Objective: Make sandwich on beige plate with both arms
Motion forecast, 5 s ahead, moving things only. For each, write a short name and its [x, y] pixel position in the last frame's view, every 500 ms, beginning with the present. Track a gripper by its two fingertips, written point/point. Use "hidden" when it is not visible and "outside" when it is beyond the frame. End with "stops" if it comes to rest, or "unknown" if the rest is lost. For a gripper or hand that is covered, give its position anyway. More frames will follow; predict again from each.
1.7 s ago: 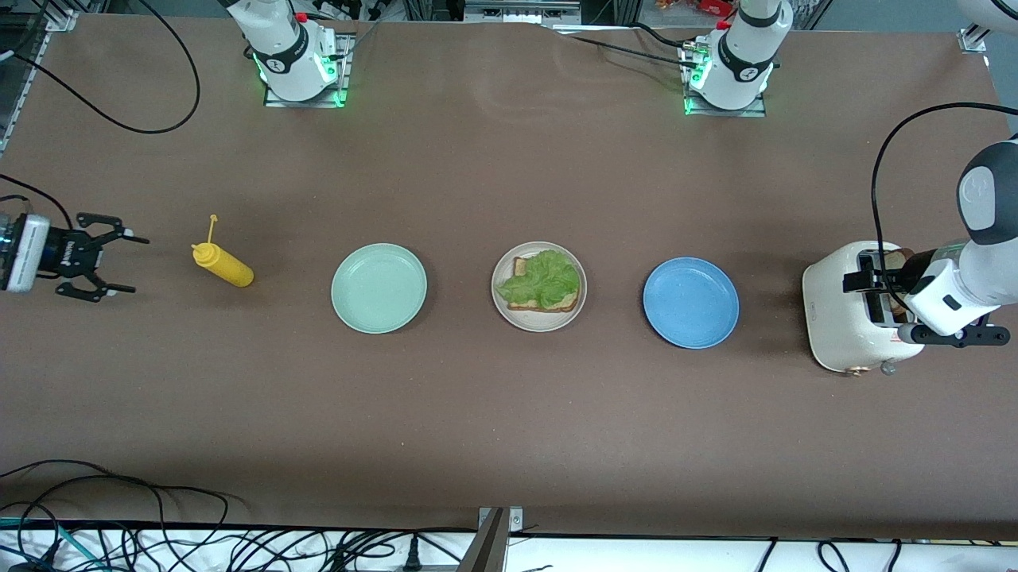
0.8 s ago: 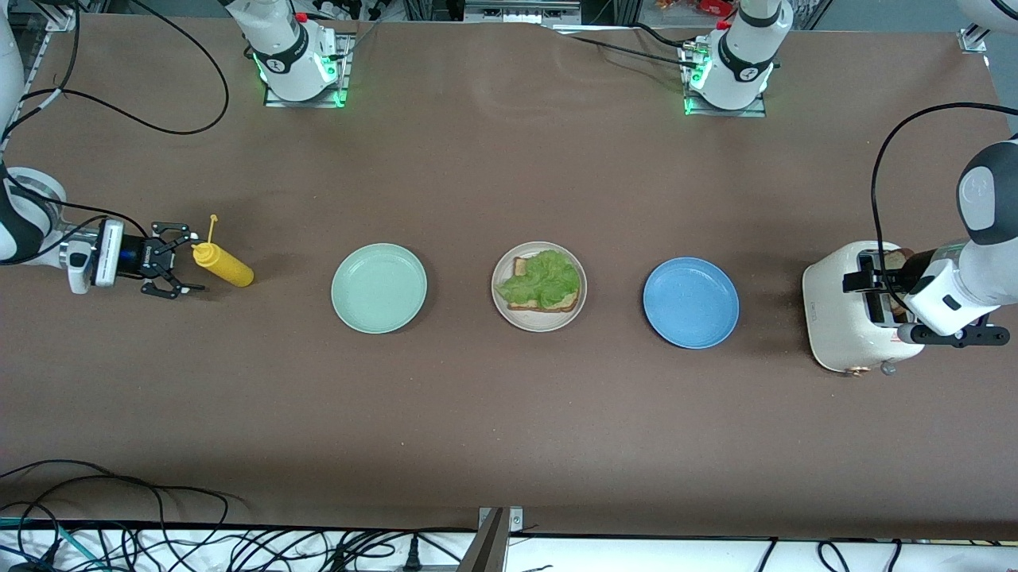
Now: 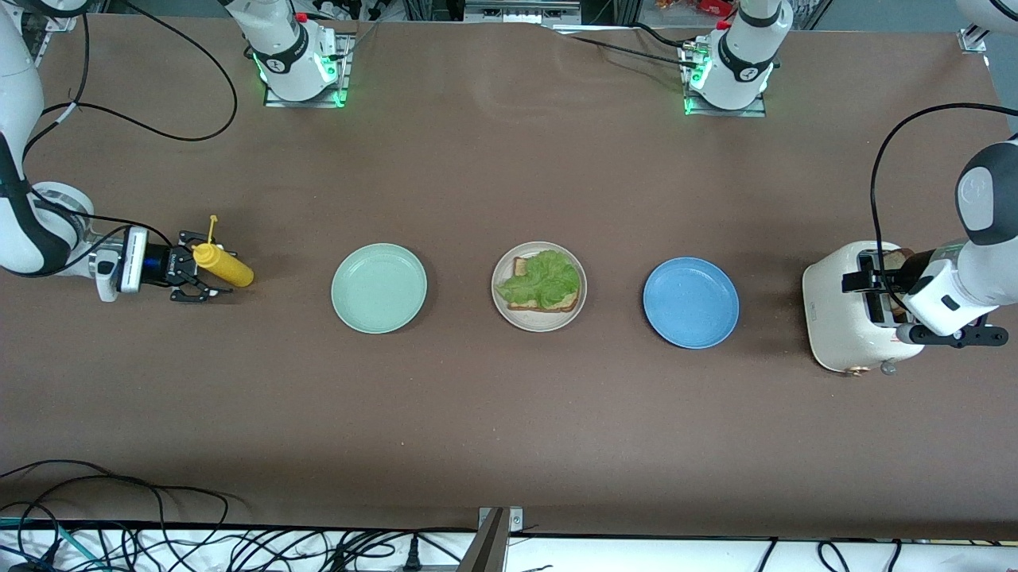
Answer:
yellow mustard bottle: [224, 264] [224, 277] [217, 296] [235, 303] [288, 302] [342, 300] [386, 275] [416, 280] [439, 275] stops
robot's right gripper: [232, 288]/[237, 253] [241, 285]/[244, 272] [228, 306]/[230, 297] [236, 316]/[239, 307] [261, 316]/[263, 307] [304, 307]/[308, 298] [368, 282]/[372, 274] [398, 288]/[399, 280] [421, 284]/[421, 277] [427, 278]/[427, 271] [429, 279]/[428, 272]

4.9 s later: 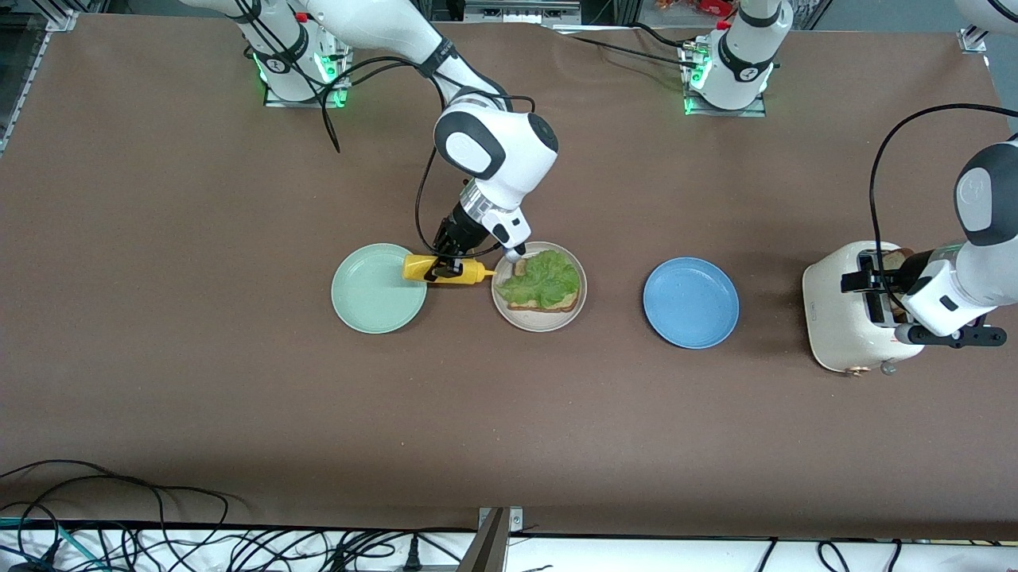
yellow mustard bottle: [445, 268] [442, 273] [415, 281] [348, 292] [274, 303] [227, 287] [210, 271] [224, 268] [229, 272] stops
robot's right gripper: [429, 279]/[428, 272] [428, 279]/[428, 273] [404, 289]/[405, 281] [327, 301]/[330, 292] [263, 317]/[265, 307] [237, 302]/[238, 292] [221, 279]/[222, 270] [241, 279]/[242, 271] [246, 281]/[247, 274] stops

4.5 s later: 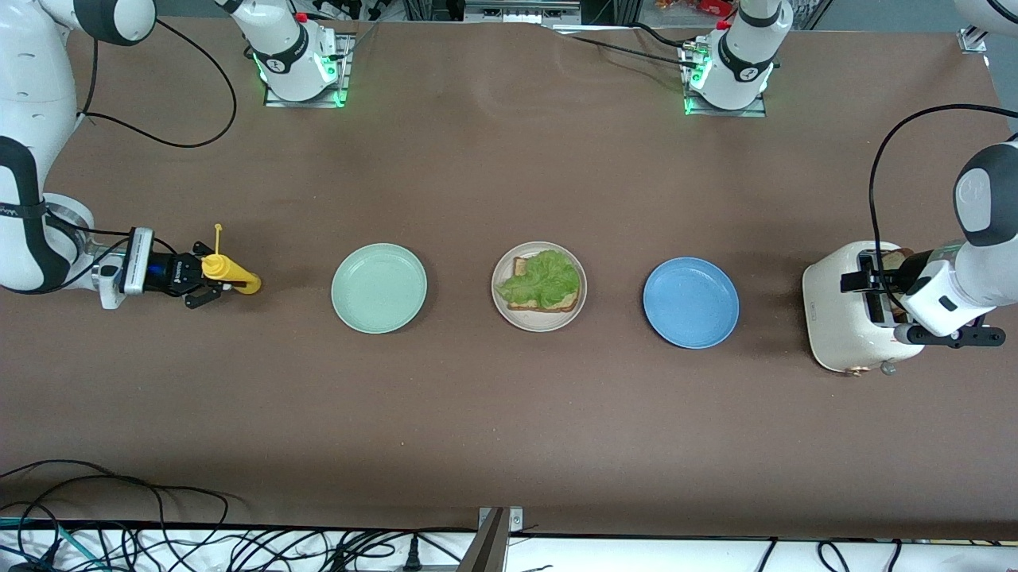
robot's left gripper: [844, 286]/[897, 287] [844, 286]/[897, 287] [844, 286]/[897, 287] [844, 286]/[897, 287] [844, 286]/[897, 287] [844, 286]/[897, 287] [844, 286]/[897, 287] [844, 286]/[898, 287] [844, 286]/[898, 287] [845, 286]/[898, 287] [891, 282]/[951, 281]
robot's right gripper: [247, 282]/[248, 274] [251, 284]/[252, 276] [249, 290]/[251, 271] [234, 293]/[239, 268] [192, 301]/[196, 275] [132, 299]/[139, 271] [85, 282]/[105, 263] [53, 278]/[99, 265] [67, 276]/[123, 279] [83, 279]/[139, 284] [77, 274]/[135, 278]

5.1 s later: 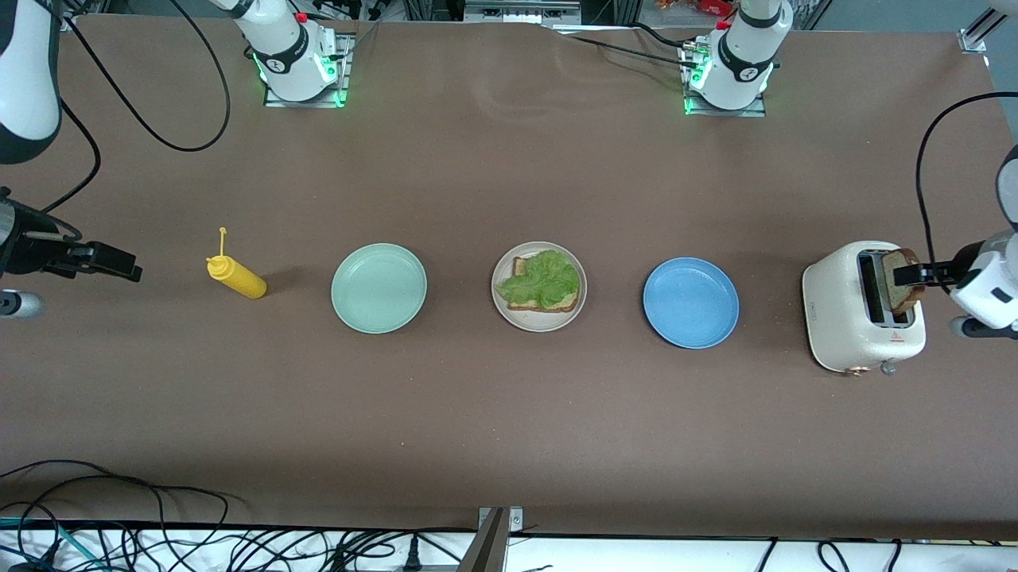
slice of toast: [897, 281] [898, 281] [899, 281] [901, 281] [908, 282] [923, 284] [867, 283] [738, 284] [645, 288] [605, 295] [573, 299]
robot's left gripper: [901, 279]/[962, 276] [917, 274]/[973, 269] [893, 268]/[945, 263] [890, 263]/[924, 260] [903, 262]/[910, 262] [940, 255]/[945, 255] [896, 248]/[901, 249] [755, 258]/[757, 260] [664, 264]/[666, 265] [623, 274]/[624, 275] [588, 278]/[590, 278]
robot's right gripper: [77, 272]/[136, 275] [85, 253]/[145, 257] [104, 250]/[163, 253] [87, 230]/[149, 237] [72, 225]/[135, 233] [75, 226]/[136, 234] [72, 226]/[132, 235] [58, 222]/[121, 231] [46, 212]/[110, 221] [38, 210]/[103, 220] [33, 211]/[99, 219]

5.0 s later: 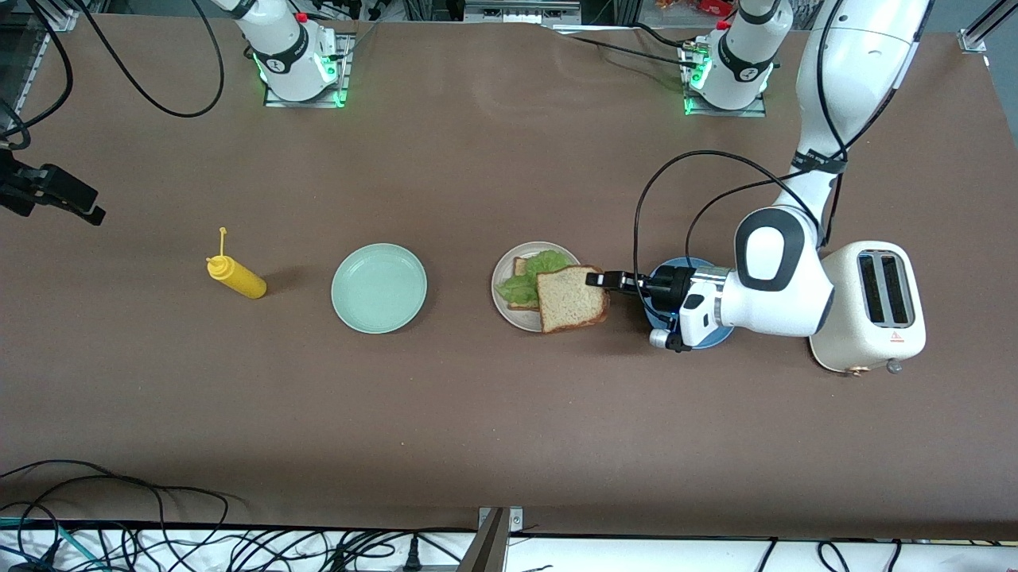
slice of toast: [573, 299] [554, 293] [538, 288] [534, 285] [538, 290] stops
robot's left gripper: [587, 278]/[590, 278] [562, 274]/[564, 274] [548, 267]/[551, 268] [544, 263]/[547, 264] [547, 265]/[568, 273] [592, 270]/[622, 284] [659, 276]/[695, 289] [765, 293]/[810, 303] [840, 261]/[896, 269] [885, 235]/[946, 240] [900, 213]/[965, 215]

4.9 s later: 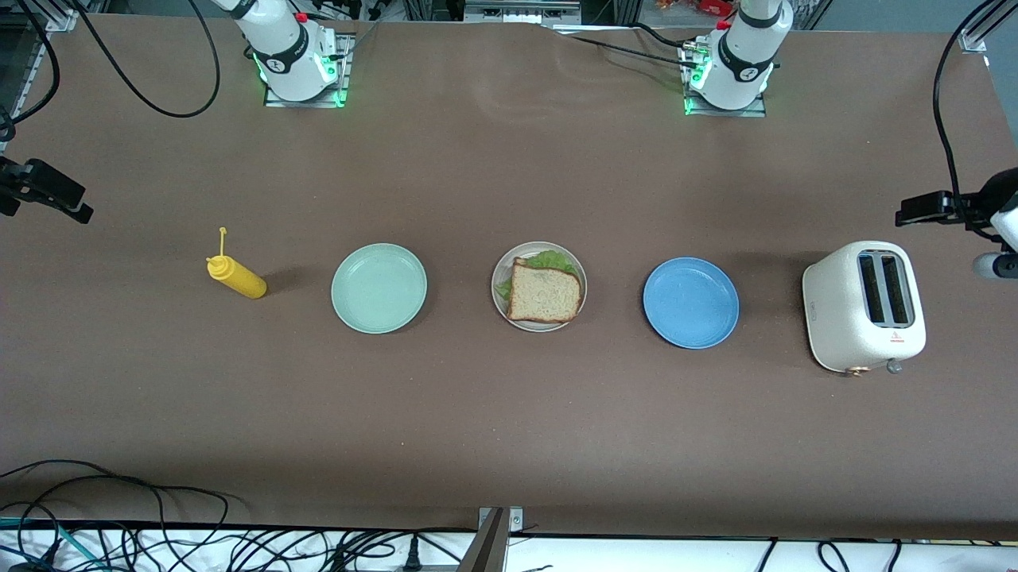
robot's left gripper: [900, 218]/[965, 221] [890, 212]/[953, 205] [879, 220]/[941, 214] [873, 218]/[933, 216] [874, 217]/[936, 220] [875, 216]/[938, 224] [863, 222]/[923, 230] [850, 225]/[912, 235] [839, 224]/[901, 236] [847, 218]/[910, 229] [848, 191]/[912, 202]

